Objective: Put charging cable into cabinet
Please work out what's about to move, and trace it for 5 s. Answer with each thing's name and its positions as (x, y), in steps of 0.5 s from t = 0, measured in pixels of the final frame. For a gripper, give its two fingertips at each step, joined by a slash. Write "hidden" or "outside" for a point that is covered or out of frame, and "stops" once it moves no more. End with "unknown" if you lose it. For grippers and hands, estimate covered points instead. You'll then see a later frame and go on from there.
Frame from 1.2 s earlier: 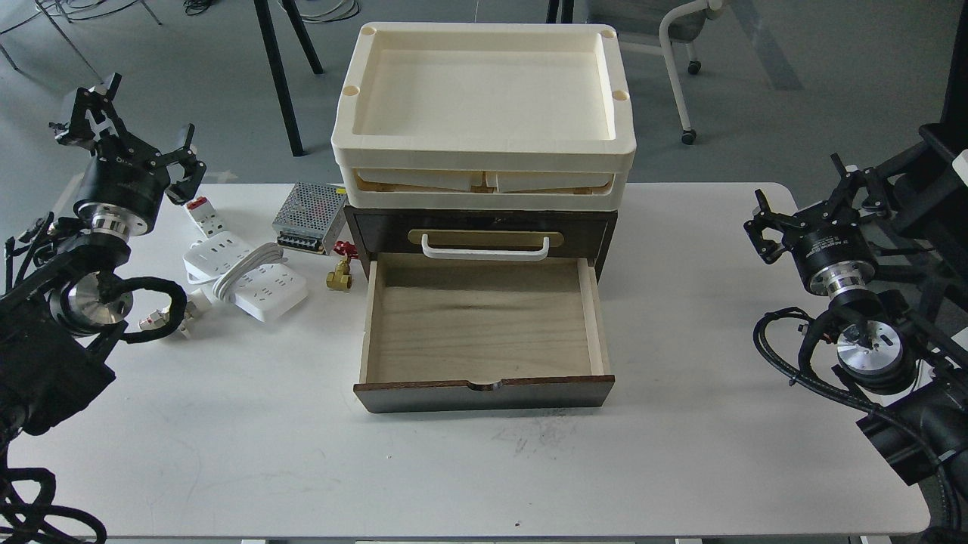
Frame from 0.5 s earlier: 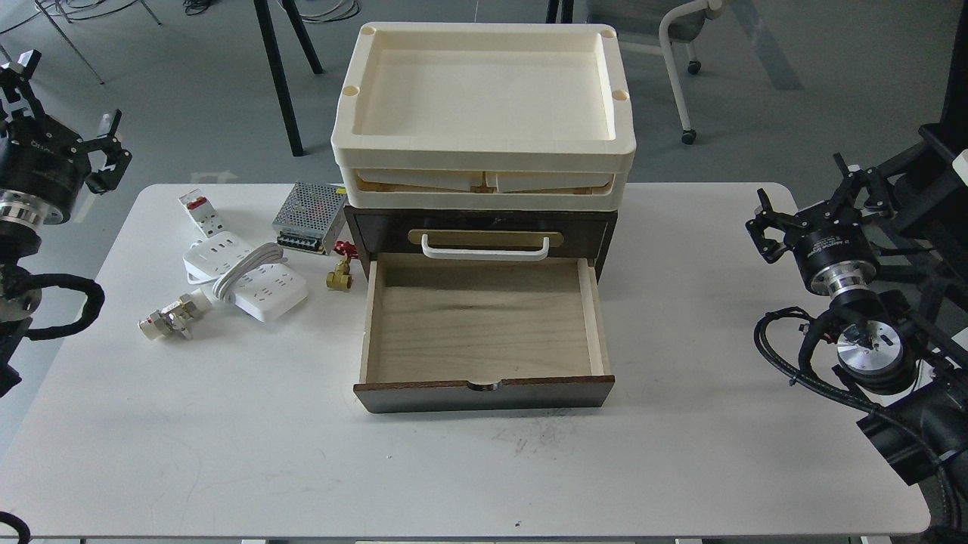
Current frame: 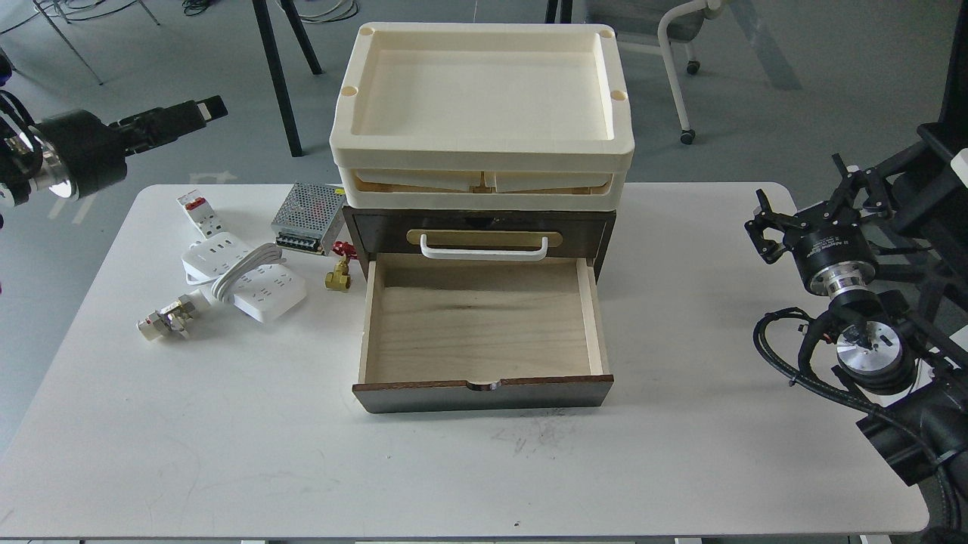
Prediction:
white power strip with wrapped cable: (247, 275) (247, 275) (247, 275) (247, 275) (235, 254) (227, 237) hidden hidden hidden hidden (578, 366)
robot's left gripper: (210, 104)/(179, 128) (256, 239)/(212, 220) (263, 266)/(235, 249) (256, 265)/(242, 257) (241, 253)/(238, 252) (199, 188)/(199, 188) outside outside outside outside (668, 311)/(668, 311)

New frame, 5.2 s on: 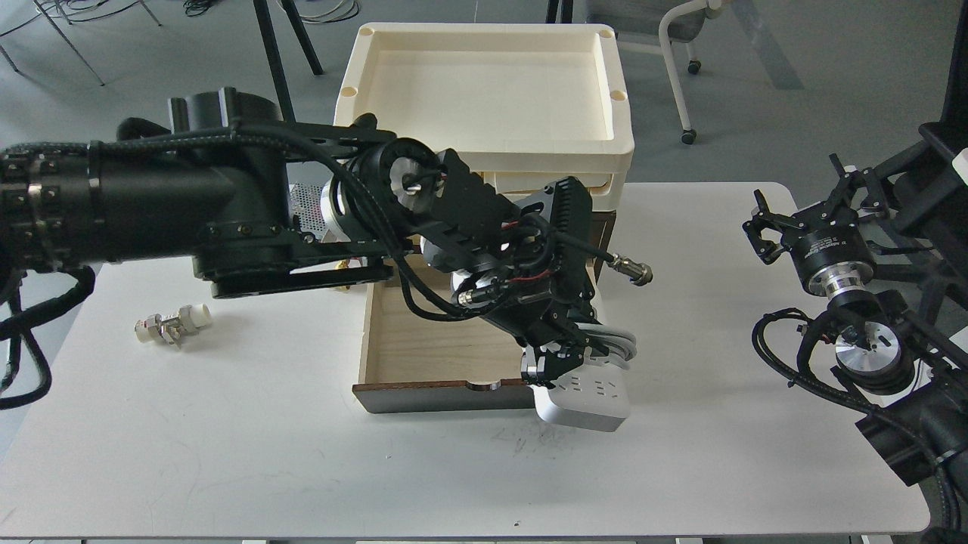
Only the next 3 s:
white power strip with wrapped cable: (578, 366) (526, 346) (482, 320) (459, 320) (455, 328) stops
robot's left gripper: (601, 343)/(601, 343) (528, 329)/(528, 329) (481, 312)/(481, 310) (460, 313)/(450, 276) (558, 272)/(527, 227) outside outside/(190, 3)

